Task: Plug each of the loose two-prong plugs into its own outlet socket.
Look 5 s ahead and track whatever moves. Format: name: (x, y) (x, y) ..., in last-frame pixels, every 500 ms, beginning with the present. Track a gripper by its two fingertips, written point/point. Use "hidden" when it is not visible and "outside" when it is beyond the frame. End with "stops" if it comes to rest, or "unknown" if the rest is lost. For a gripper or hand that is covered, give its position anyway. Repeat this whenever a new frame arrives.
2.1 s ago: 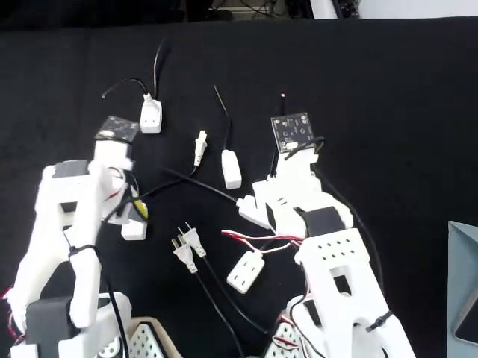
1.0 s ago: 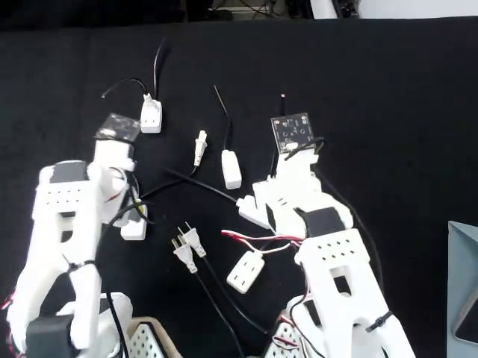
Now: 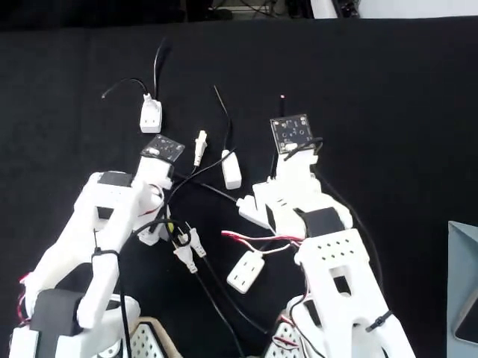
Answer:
white outlet socket with black cord: (155, 226) (158, 227) (158, 227) (159, 227) (158, 226) (154, 223) (150, 222) (149, 224) (149, 224) (146, 221) (143, 220)
left gripper: (171, 231)/(152, 234) (171, 225)/(149, 230) (161, 211)/(144, 219) (169, 221)/(150, 228) (172, 227)/(153, 234) (169, 227)/(152, 234) (166, 227)/(149, 233) (161, 233)/(133, 225) (155, 229)/(125, 226) (150, 242)/(123, 240) (142, 242)/(114, 242)

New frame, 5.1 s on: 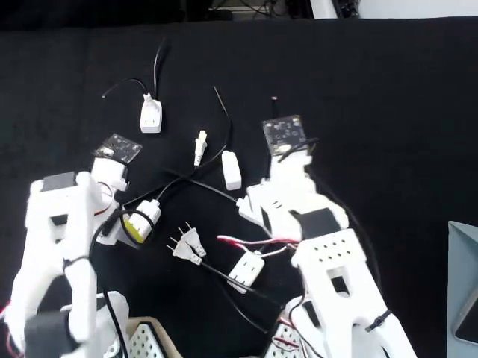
left gripper: (140, 241)/(112, 242) (86, 224)/(66, 242) (71, 240)/(53, 254) (72, 242)/(54, 256) (72, 242)/(54, 256) (72, 242)/(54, 256) (72, 242)/(54, 256) (72, 242)/(54, 256) (72, 242)/(54, 256) (69, 242)/(51, 257) (66, 243)/(49, 258)
right gripper: (259, 188)/(270, 185) (196, 206)/(205, 198) (145, 224)/(152, 214) (132, 227)/(138, 217) (130, 227)/(136, 217) (131, 227)/(137, 217) (134, 234)/(140, 224) (132, 234)/(138, 224) (139, 240)/(145, 230) (143, 241)/(150, 230) (148, 241)/(154, 230)

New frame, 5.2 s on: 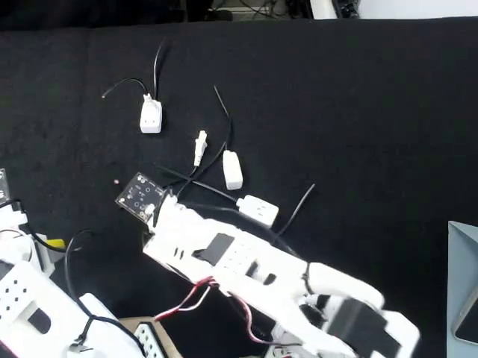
white outlet socket with black cord: hidden hidden hidden (161, 228) (161, 228) (160, 226) (159, 223) (158, 220) (152, 214) (146, 208) (140, 202)
white two-prong plug with black cord: hidden hidden hidden (155, 237) (155, 237) hidden hidden hidden hidden hidden (130, 207)
left gripper: (65, 243)/(48, 258) (62, 241)/(46, 256) (59, 238)/(43, 254) (73, 235)/(55, 252) (138, 237)/(114, 252) (155, 238)/(131, 248) (160, 238)/(138, 243) (164, 239)/(145, 237) (160, 219)/(138, 224) (156, 200)/(131, 210) (152, 181)/(124, 197)
right gripper: (149, 242)/(156, 230) (134, 225)/(152, 205) (120, 209)/(140, 187) (141, 187)/(161, 172) (237, 172)/(257, 165) (257, 170)/(276, 164) stops

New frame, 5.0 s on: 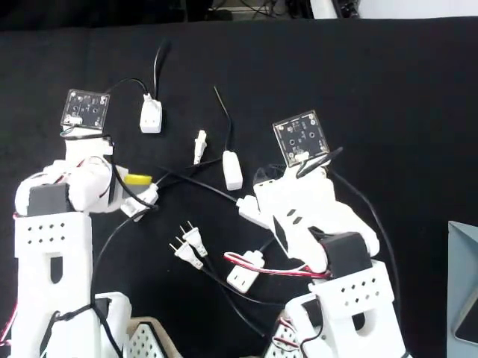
white outlet socket with black cord: (140, 202) (136, 198) (132, 195) (129, 185) (125, 166) (122, 148) (120, 136) (120, 136) (120, 136) hidden hidden
white two-prong plug with black cord: (130, 207) hidden hidden hidden hidden hidden hidden (109, 139) (109, 139) hidden hidden
white two-prong plug with black cord: (200, 147) (199, 146) (198, 146) (197, 145) (195, 143) stops
left gripper: (152, 181)/(124, 197) (147, 193)/(123, 201) (142, 206)/(122, 204) (139, 205)/(121, 199) (138, 185)/(118, 180) (137, 165)/(116, 161) (140, 148)/(113, 151) (140, 147)/(110, 158) (144, 185)/(114, 197) (155, 207)/(129, 214) (153, 203)/(138, 210)

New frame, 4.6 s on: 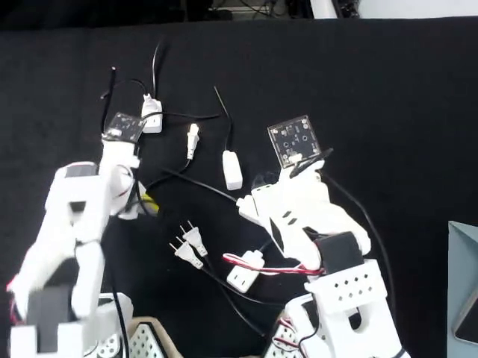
white two-prong plug with black cord: (193, 141) (193, 141) (184, 145) (164, 154) (154, 167) (168, 182) (183, 198) (194, 208) (197, 211) hidden hidden
left gripper: (158, 210)/(132, 216) (152, 201)/(139, 208) (144, 202)/(134, 212) (129, 211)/(118, 223) (120, 221)/(108, 233) (126, 228)/(112, 244) (132, 235)/(115, 254) (112, 227)/(94, 253) (101, 226)/(85, 255) (108, 235)/(92, 263) (110, 237)/(94, 265)
right gripper: (257, 178)/(273, 172) (257, 178)/(273, 172) (257, 178)/(273, 172) (257, 178)/(273, 172) (257, 179)/(273, 173) (257, 179)/(273, 173) (257, 180)/(273, 174) (242, 199)/(253, 187) (212, 218)/(217, 197) (195, 222)/(197, 200) (190, 225)/(192, 208)

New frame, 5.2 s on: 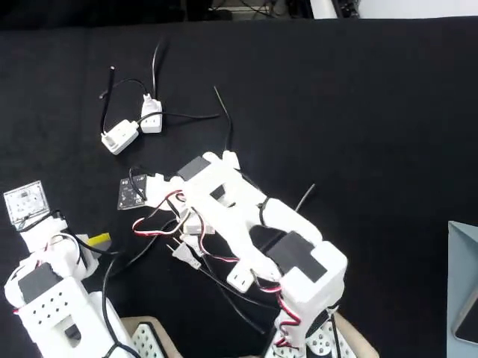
white two-prong plug with black cord: hidden hidden hidden hidden (206, 158) (175, 197) (174, 220) (184, 220) (196, 220) (203, 214) (204, 214)
left gripper: (110, 237)/(94, 266) (110, 237)/(94, 266) (110, 237)/(94, 266) (96, 217)/(83, 248) (100, 204)/(85, 235) (152, 198)/(125, 221) (169, 197)/(138, 215) (180, 197)/(140, 205) (185, 205)/(123, 193) (161, 200)/(97, 203) (148, 204)/(89, 209)
right gripper: (190, 225)/(191, 211) (187, 222)/(189, 210) (187, 201)/(191, 190) (201, 165)/(212, 156) (199, 168)/(214, 161) (169, 209)/(184, 201) (170, 232)/(183, 222) (179, 230)/(192, 221) (188, 229)/(203, 220) (190, 222)/(208, 212) (192, 222)/(209, 211)

